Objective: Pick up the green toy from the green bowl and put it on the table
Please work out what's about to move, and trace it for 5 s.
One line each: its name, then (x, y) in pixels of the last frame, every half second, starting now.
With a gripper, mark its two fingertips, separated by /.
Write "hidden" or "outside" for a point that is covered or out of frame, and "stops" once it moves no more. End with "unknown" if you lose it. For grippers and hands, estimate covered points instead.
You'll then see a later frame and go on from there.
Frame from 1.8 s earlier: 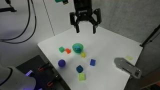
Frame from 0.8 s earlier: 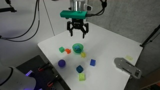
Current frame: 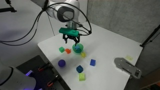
gripper: (75, 46)/(67, 44) (76, 44)/(68, 42) (78, 43)/(71, 43) (80, 45)/(73, 45) (80, 47)/(73, 47) (81, 47)/(74, 48) (81, 48)/(75, 48) (82, 49)/(76, 50) (82, 49)/(76, 50) (82, 47)/(76, 49) (81, 48)/(75, 50)

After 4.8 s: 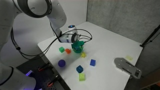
dark teal-green toy: (78, 50) (78, 50) (79, 50) (79, 49) (79, 48) (82, 50) (84, 60) (85, 64) (82, 65) stops
gripper: (81, 48)/(75, 49) (80, 50)/(76, 51) (80, 51)/(79, 51) (80, 50)/(79, 50) (80, 47)/(79, 48) (83, 49)/(82, 50) (86, 57)/(83, 57) (88, 57)/(80, 57) (84, 54)/(74, 53) (79, 47)/(69, 44) (75, 41)/(68, 37)

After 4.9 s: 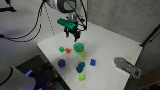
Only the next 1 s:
gripper: (75, 42)/(68, 38) (74, 35)/(68, 31) (72, 30)/(66, 26)

